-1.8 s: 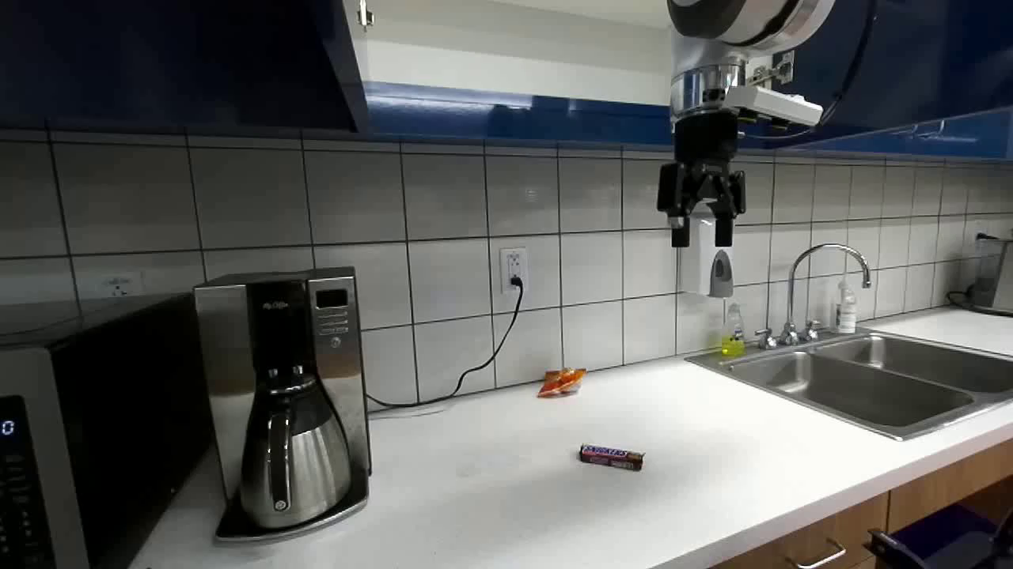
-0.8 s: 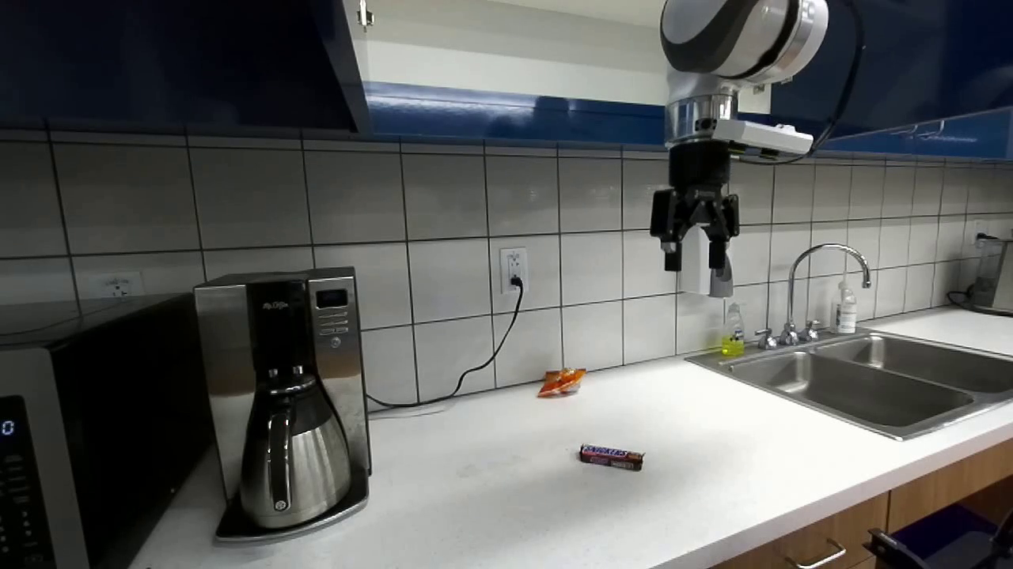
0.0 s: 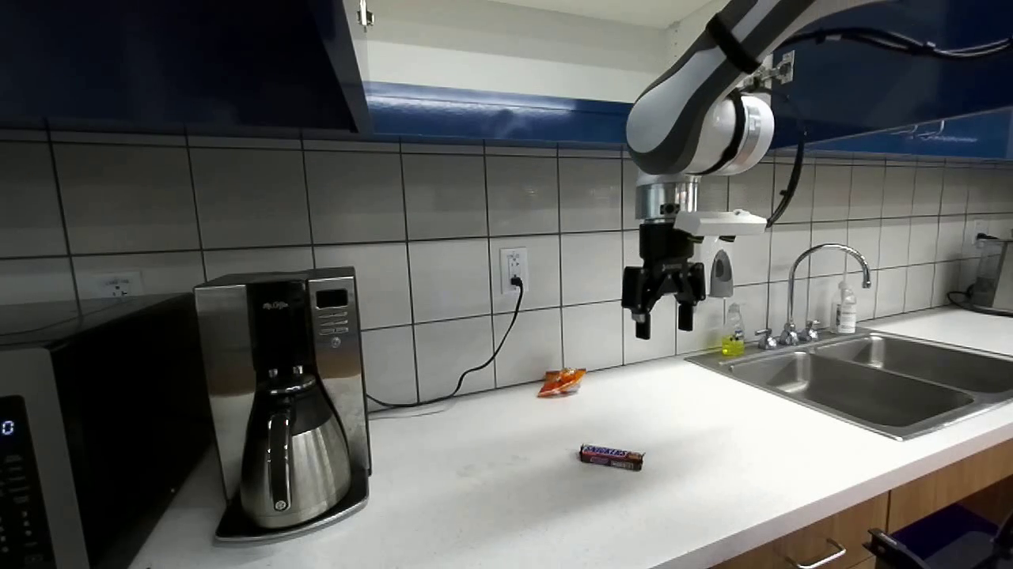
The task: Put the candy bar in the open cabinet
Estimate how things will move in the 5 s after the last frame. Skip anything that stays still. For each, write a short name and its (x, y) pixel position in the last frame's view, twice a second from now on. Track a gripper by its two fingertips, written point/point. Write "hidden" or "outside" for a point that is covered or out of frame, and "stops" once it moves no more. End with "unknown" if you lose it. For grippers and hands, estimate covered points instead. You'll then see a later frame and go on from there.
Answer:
gripper: (683, 329)/(646, 338) (666, 367)/(630, 378) (653, 394)/(617, 405) (641, 407)/(607, 420) (641, 422)/(608, 437) (641, 422)/(608, 438) (644, 418)/(618, 438) (634, 427)/(616, 449) (625, 432)/(612, 454) (619, 438)/(609, 460) (617, 442)/(609, 465)

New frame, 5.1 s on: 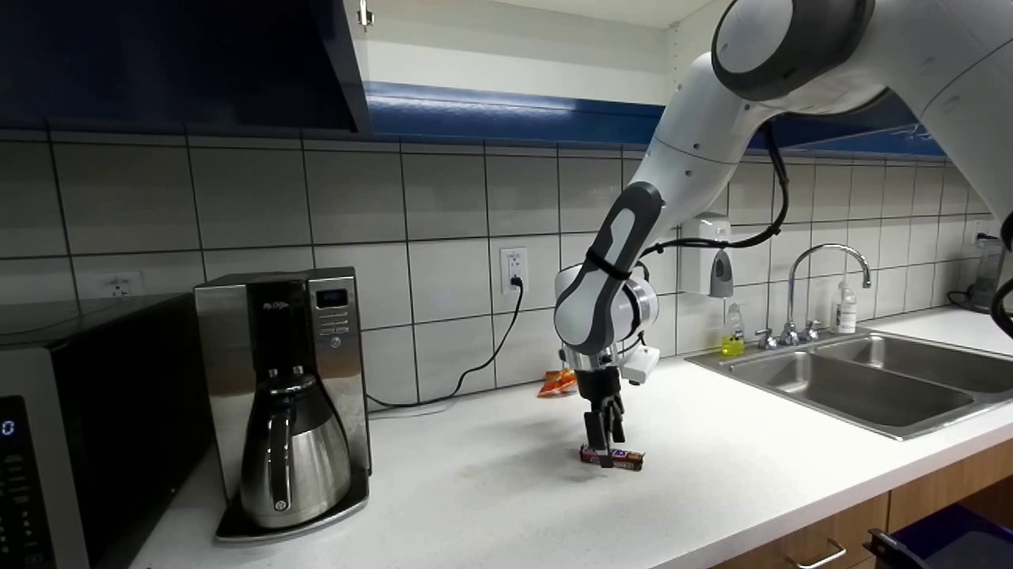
Snickers candy bar: (611, 457) (611, 457) (611, 456) (613, 450) (622, 442) (653, 444) (674, 407) (686, 328) (698, 232) (686, 147) (661, 92)
gripper: (618, 443)/(610, 466) (618, 451)/(613, 467) (618, 456)/(615, 465) (618, 448)/(614, 457) (629, 442)/(622, 449) (659, 446)/(649, 453) (687, 417)/(675, 423) (689, 335)/(675, 340) (711, 232)/(696, 235) (707, 140)/(690, 140) (667, 98)/(649, 96)

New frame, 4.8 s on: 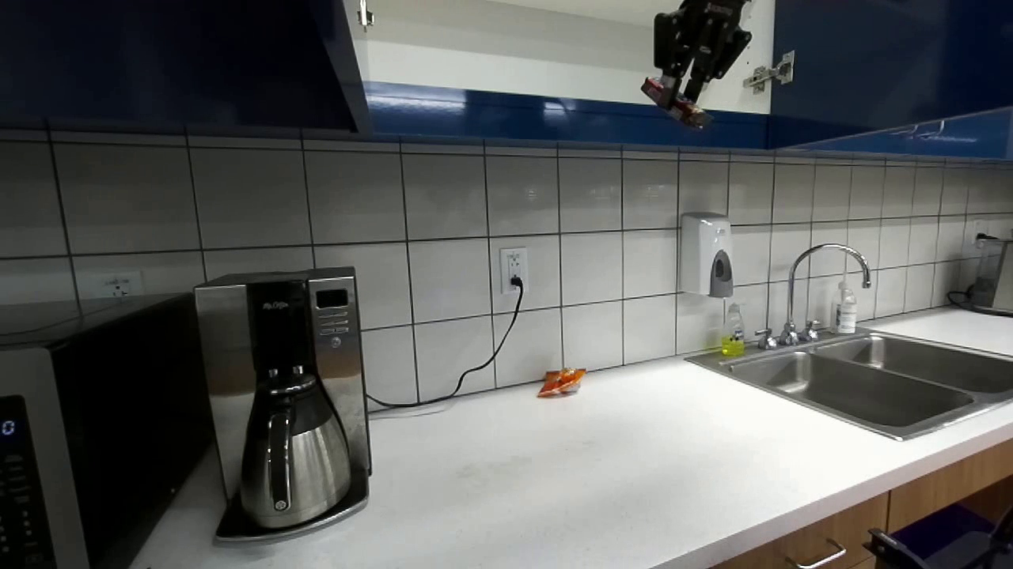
Snickers candy bar: (676, 103) (639, 75) (605, 63) (593, 51) (587, 48) (576, 62) (569, 73) (568, 80) (567, 86) (569, 93) (570, 95)
gripper: (684, 110)/(667, 109) (645, 79)/(628, 76) (612, 69)/(595, 65) (598, 61)/(581, 58) (598, 50)/(581, 47) (583, 71)/(567, 68) (577, 80)/(561, 77) (574, 88)/(558, 85) (574, 93)/(558, 90) (577, 99)/(553, 95) (586, 101)/(543, 94)

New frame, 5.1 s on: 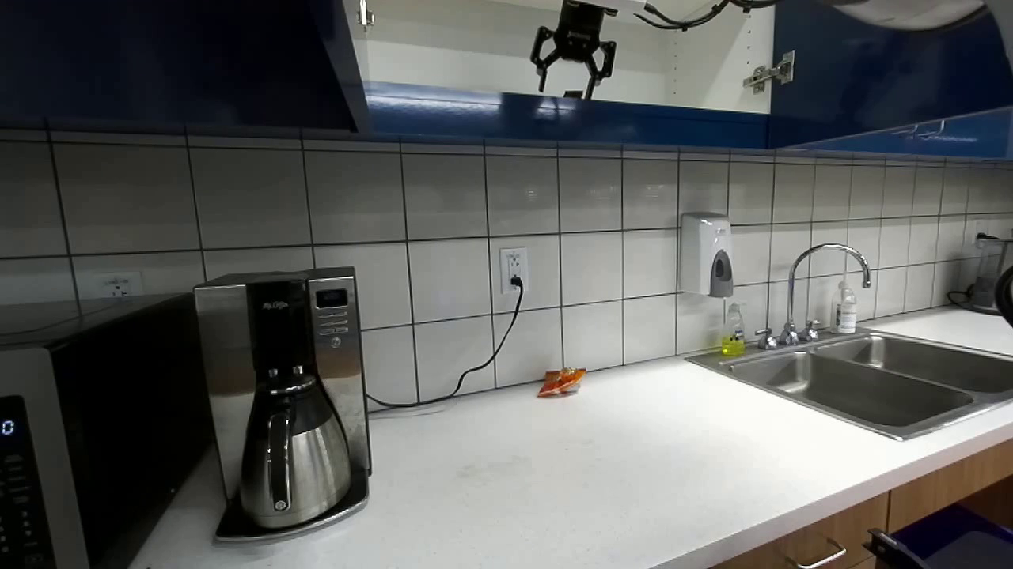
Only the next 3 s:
gripper: (586, 100)/(544, 93) (591, 92)/(548, 85) (603, 76)/(559, 68) (613, 71)/(568, 62) (640, 93)/(594, 87) (671, 146)/(627, 144) (687, 227)/(645, 230)

